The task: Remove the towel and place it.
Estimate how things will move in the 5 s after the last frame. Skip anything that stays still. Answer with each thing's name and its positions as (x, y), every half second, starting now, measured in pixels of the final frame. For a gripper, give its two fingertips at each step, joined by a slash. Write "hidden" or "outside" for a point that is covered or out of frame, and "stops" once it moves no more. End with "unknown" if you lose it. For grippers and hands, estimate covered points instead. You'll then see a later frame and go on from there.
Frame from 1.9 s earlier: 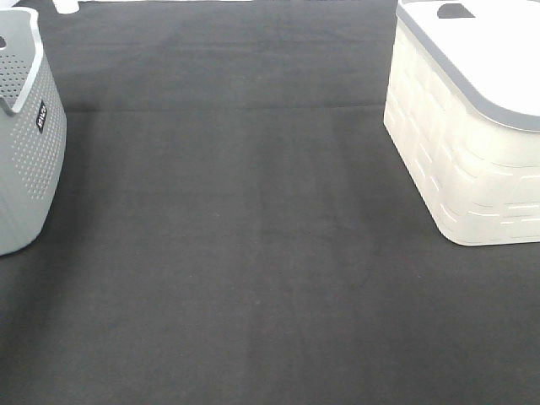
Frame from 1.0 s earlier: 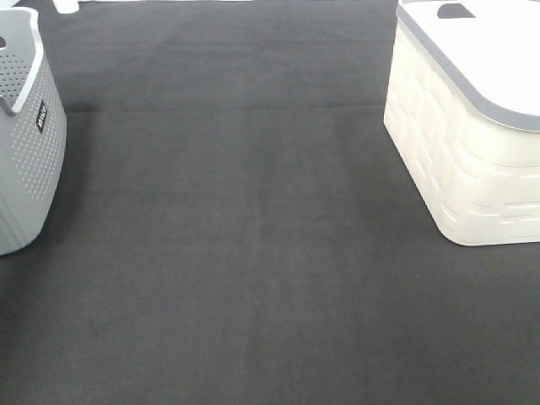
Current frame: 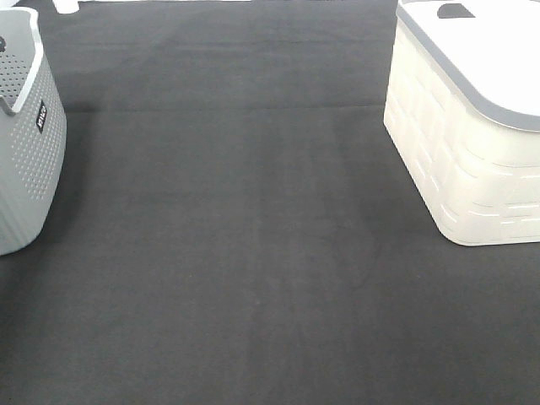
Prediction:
grey-purple towel: hidden hidden (13, 51) (15, 39) (18, 19) (126, 24) (200, 63) (230, 113) (205, 94) (128, 102) (151, 107)
right gripper: outside outside outside outside outside outside outside outside outside (482, 156)/(533, 137) (439, 137)/(495, 104)

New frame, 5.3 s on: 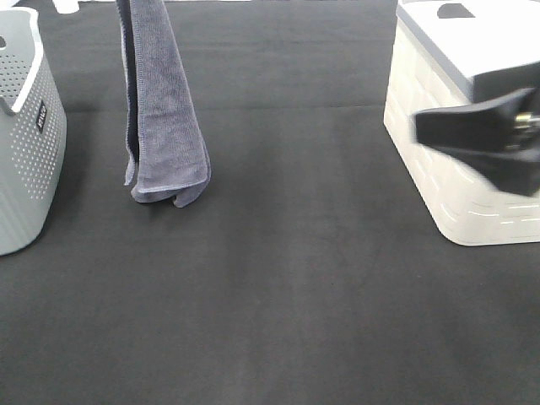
grey-purple towel: (163, 110) (172, 108) (170, 105) (176, 104) (184, 102) (187, 101) (190, 98) (197, 93) (205, 86) (215, 92) (224, 101)
right gripper: (415, 127)/(474, 86) (238, 204)/(251, 168) (157, 170)/(184, 140) (123, 148)/(153, 125) (135, 151)/(157, 137) (149, 163)/(159, 155) (152, 161)/(157, 154) (156, 149)/(160, 143) (166, 125)/(170, 119) (262, 106)/(266, 102) (364, 100)/(370, 98)

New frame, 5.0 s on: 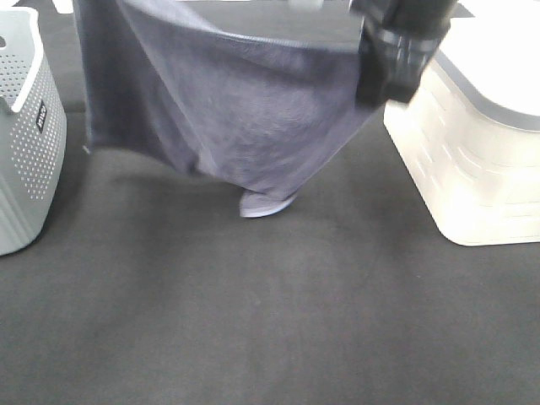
grey-purple towel: (224, 101) (231, 88) (238, 75) (246, 62) (256, 77) (255, 133) (247, 168) (245, 186) (246, 203) (250, 213) (251, 213)
left gripper: outside outside outside outside outside (145, 129)/(145, 124) (133, 193)/(133, 188) (125, 227)/(125, 222) (128, 248)/(128, 241) (142, 247)/(140, 237) (152, 213)/(150, 203)
right gripper: (364, 100)/(370, 98) outside outside outside outside (370, 132)/(371, 127) (368, 197)/(369, 192) (367, 229)/(368, 224) (367, 260)/(373, 249) (402, 294)/(402, 271) (468, 310)/(454, 284)

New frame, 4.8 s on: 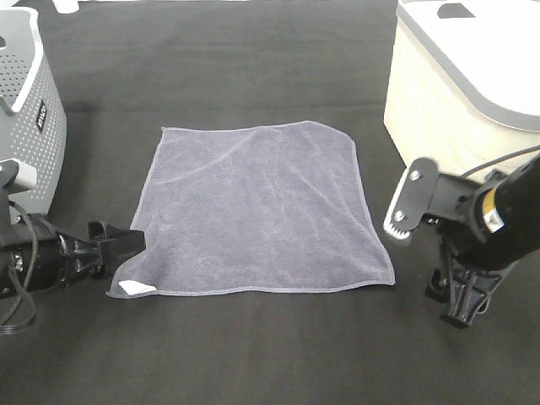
left gripper: (145, 245)/(143, 235) (164, 165)/(162, 155) (180, 57)/(178, 48) outside outside outside outside outside outside outside outside
right gripper: (445, 317)/(430, 289) (502, 299)/(489, 278) outside outside outside outside outside outside outside outside outside

